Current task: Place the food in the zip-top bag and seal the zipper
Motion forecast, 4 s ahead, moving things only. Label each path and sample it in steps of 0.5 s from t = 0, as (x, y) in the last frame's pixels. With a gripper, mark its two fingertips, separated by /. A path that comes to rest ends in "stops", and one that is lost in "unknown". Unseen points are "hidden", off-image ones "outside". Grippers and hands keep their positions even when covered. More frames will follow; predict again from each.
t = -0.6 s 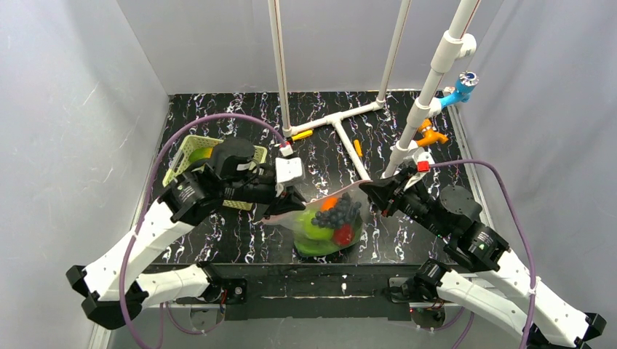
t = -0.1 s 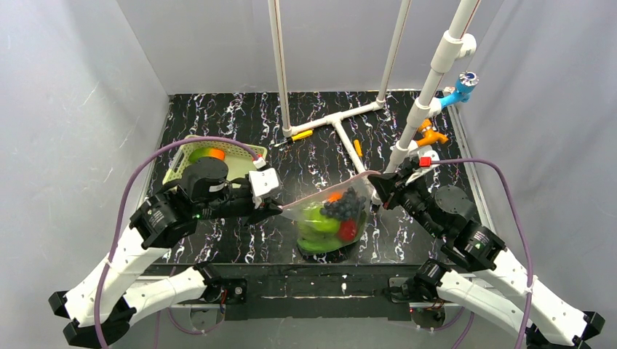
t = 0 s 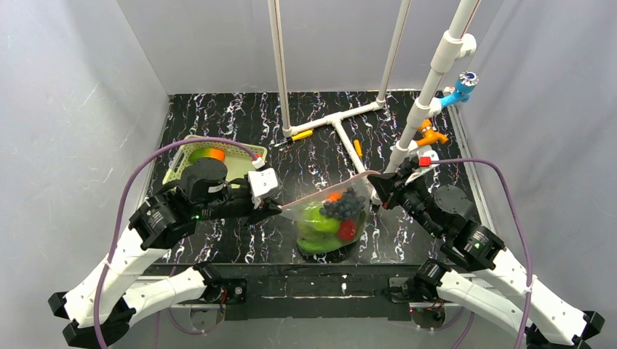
clear zip-top bag of fruit and vegetables: (331, 216) (328, 210) (326, 204) (324, 199) (321, 196) (323, 191) stops
left gripper: (281, 206)/(281, 211) (260, 196)/(271, 212) (240, 186)/(262, 213) (235, 186)/(259, 212) (232, 188)/(258, 211) (230, 189)/(256, 210) (223, 189)/(250, 208) (208, 189)/(236, 206) (191, 188)/(220, 205)
right gripper: (368, 176)/(369, 180) (358, 168)/(359, 172) (347, 160)/(349, 163) (329, 151)/(331, 155) (308, 143)/(310, 147) (296, 144)/(299, 147) (334, 148)/(326, 159) (377, 153)/(361, 165) (416, 157)/(396, 166)

